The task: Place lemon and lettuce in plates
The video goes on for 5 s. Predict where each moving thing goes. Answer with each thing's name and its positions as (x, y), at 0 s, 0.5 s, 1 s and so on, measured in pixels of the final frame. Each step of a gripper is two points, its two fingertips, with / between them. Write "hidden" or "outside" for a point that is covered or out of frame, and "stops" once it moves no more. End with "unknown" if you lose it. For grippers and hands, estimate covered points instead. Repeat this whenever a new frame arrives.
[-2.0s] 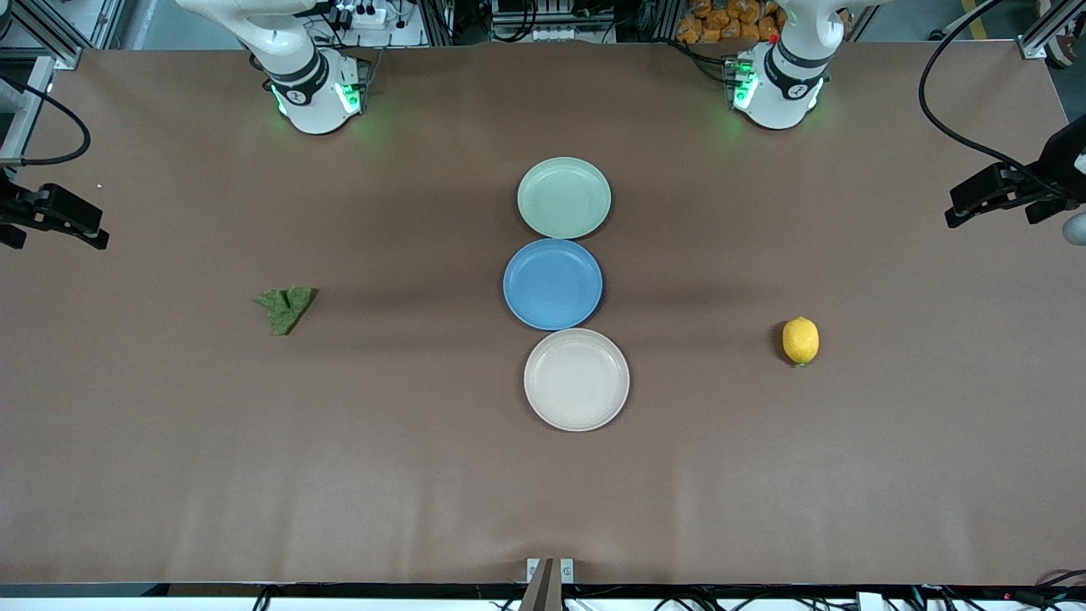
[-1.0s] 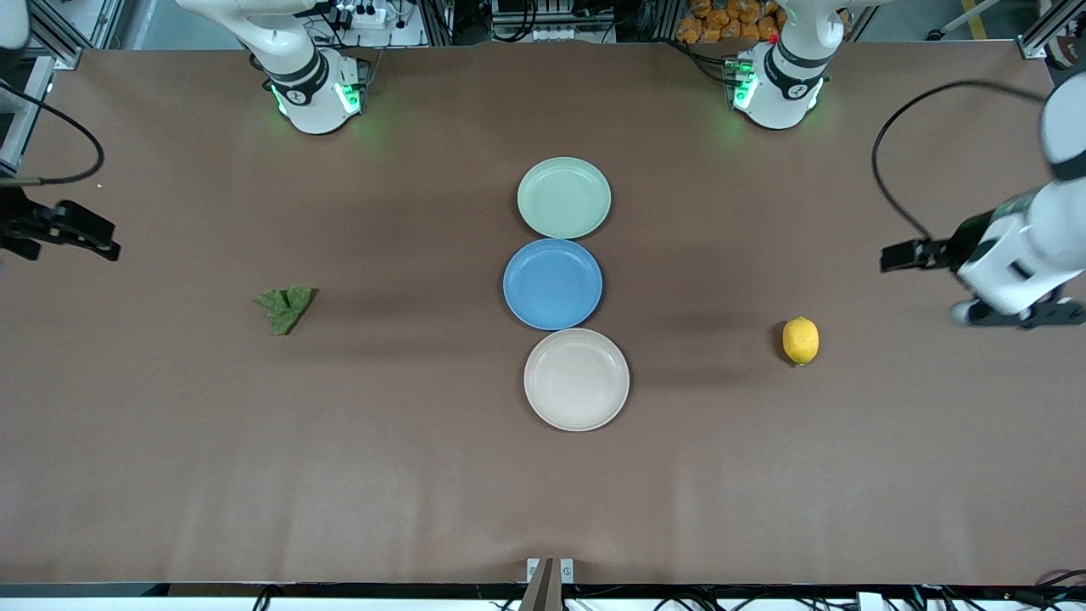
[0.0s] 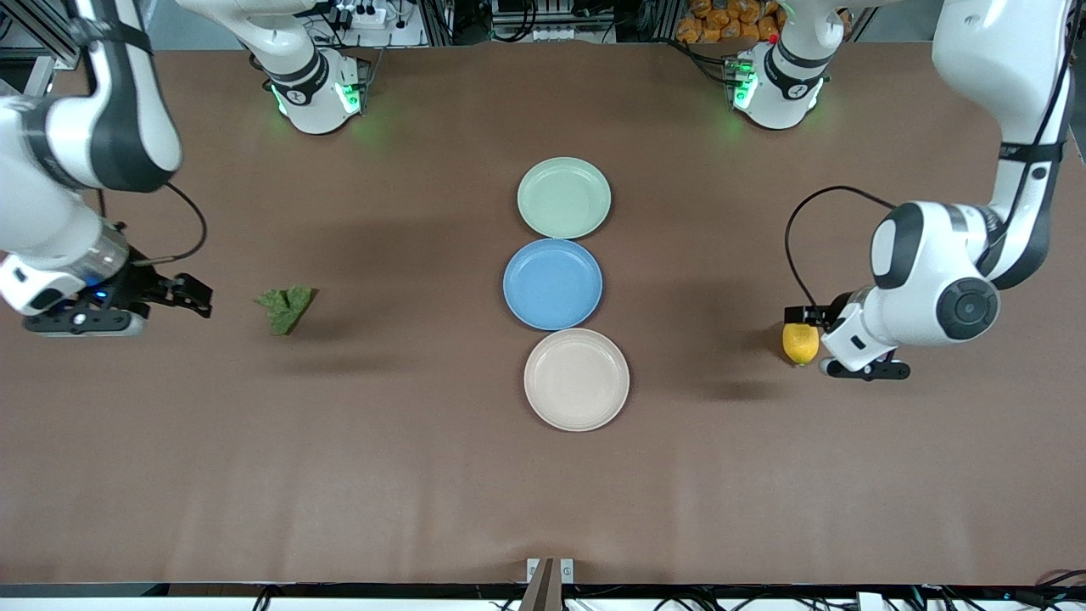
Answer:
yellow lemon: (801, 341) (801, 341) (801, 341) (801, 341) (792, 345) (732, 354) (685, 357) (643, 357) (600, 358) stops
green lettuce leaf: (285, 309) (285, 309) (285, 309) (285, 309) (285, 309) (282, 309) (322, 294) (377, 273) (432, 252) (501, 221) (545, 206)
robot's left gripper: (791, 319)/(839, 320) (786, 332)/(833, 335) (780, 334)/(826, 338) (782, 334)/(815, 337) (778, 340)/(809, 343) (720, 349)/(751, 354) (642, 346)/(673, 350) (587, 357)/(618, 355) (568, 352)/(596, 348) (567, 354)/(608, 348) (597, 368)/(643, 359)
robot's right gripper: (149, 314)/(206, 313) (212, 308)/(260, 310) (242, 303)/(286, 309) (267, 310)/(308, 317) (269, 305)/(306, 312) (284, 310)/(296, 312) (279, 305)/(281, 306) (342, 289)/(344, 289) (431, 254)/(433, 254) (511, 217)/(513, 217) (547, 195)/(550, 195)

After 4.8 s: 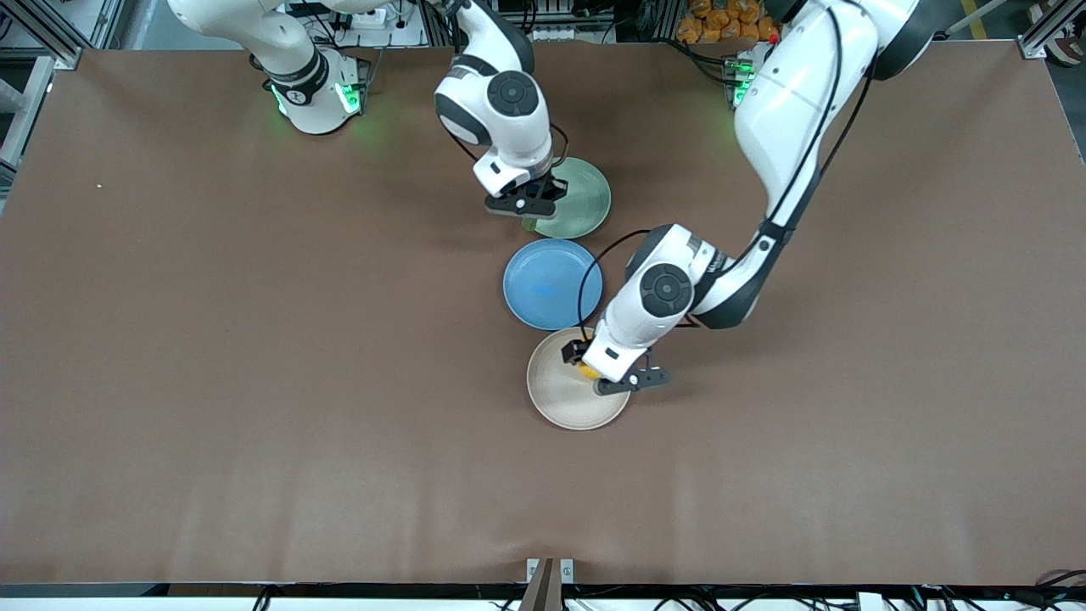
green lettuce leaf: (536, 207) (557, 204) (560, 213) stops
robot's left gripper: (574, 360)/(617, 353) (630, 376)/(678, 364) (687, 384)/(739, 372) (740, 364)/(796, 350) (792, 334)/(852, 321) (827, 314)/(891, 304) (851, 294)/(915, 283) (918, 255)/(988, 257) (906, 220)/(976, 216) (907, 217)/(979, 207) (898, 221)/(971, 212)
robot's right gripper: (537, 204)/(539, 205) (545, 190)/(564, 193) (518, 190)/(562, 198) (441, 226)/(485, 241) (327, 274)/(376, 285) (209, 300)/(263, 300) (119, 276)/(182, 273) (74, 246)/(144, 245) (54, 230)/(127, 231) (36, 220)/(112, 221) (20, 217)/(97, 219)

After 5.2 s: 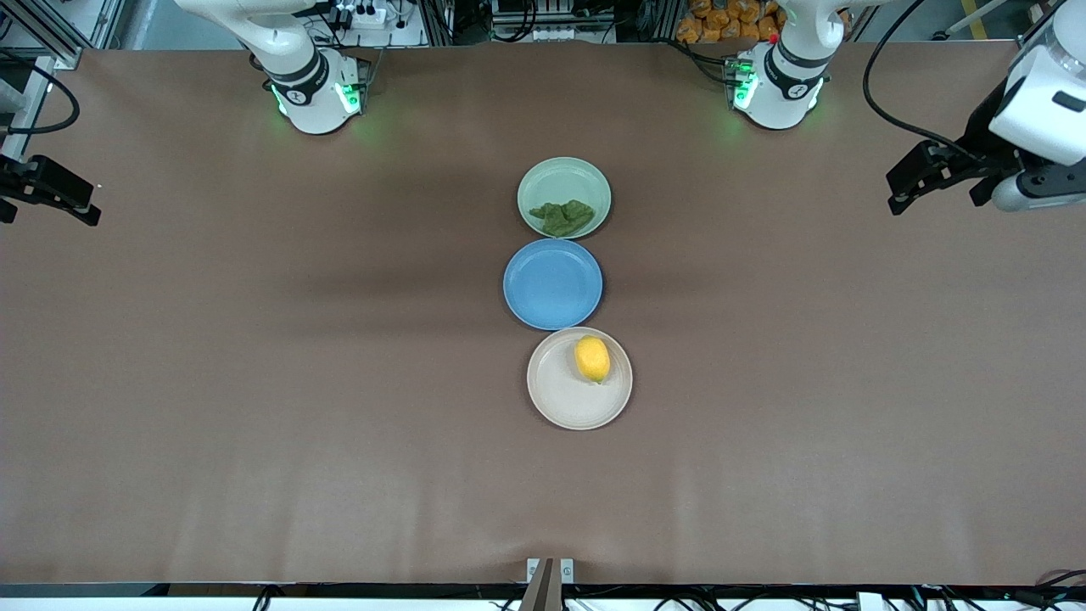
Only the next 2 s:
robot's left gripper: (895, 210)/(969, 201) (895, 204)/(970, 197) (897, 218)/(970, 210) (907, 222)/(980, 222) (905, 220)/(979, 224)

